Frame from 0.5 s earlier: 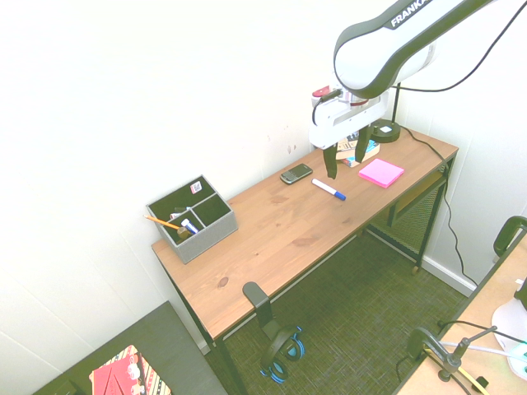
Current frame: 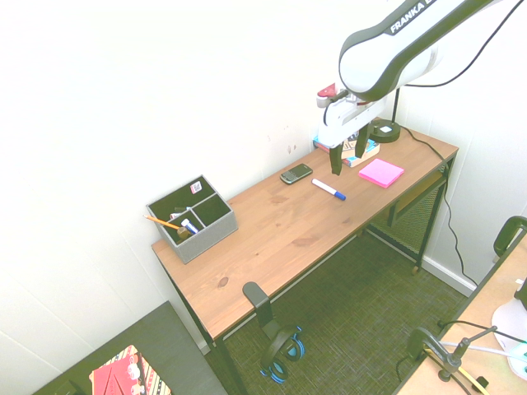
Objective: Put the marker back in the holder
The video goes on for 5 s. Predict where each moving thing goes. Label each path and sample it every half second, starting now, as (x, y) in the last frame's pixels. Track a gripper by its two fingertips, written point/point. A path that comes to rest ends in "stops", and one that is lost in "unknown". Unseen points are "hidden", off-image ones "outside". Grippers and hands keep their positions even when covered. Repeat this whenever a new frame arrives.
white marker with blue cap: (329, 189) (329, 189) (329, 189) (329, 189) (329, 189) (329, 189) (299, 180) (268, 170) (246, 174) (232, 190) (219, 204)
robot gripper: (338, 174)/(359, 157) (333, 184)/(353, 167) (329, 194)/(347, 178) (328, 197)/(343, 184) (329, 196)/(339, 187) (330, 194)/(335, 190) (299, 183)/(305, 180) (265, 171)/(273, 169) (242, 174)/(251, 173) (227, 191)/(235, 192) (215, 206)/(223, 208)

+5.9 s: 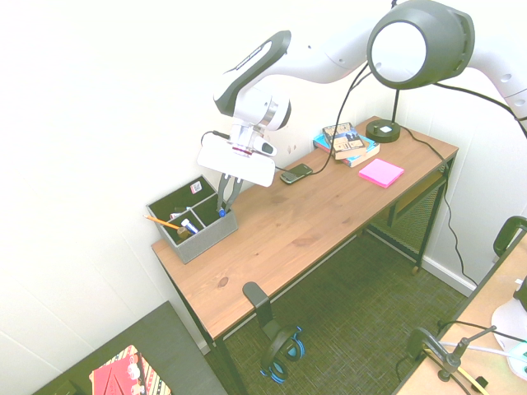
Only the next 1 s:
white marker with blue cap: (223, 209) (217, 216) (212, 221)
robot gripper: (218, 211)/(226, 212) (245, 192)/(262, 191) (268, 174)/(293, 173)

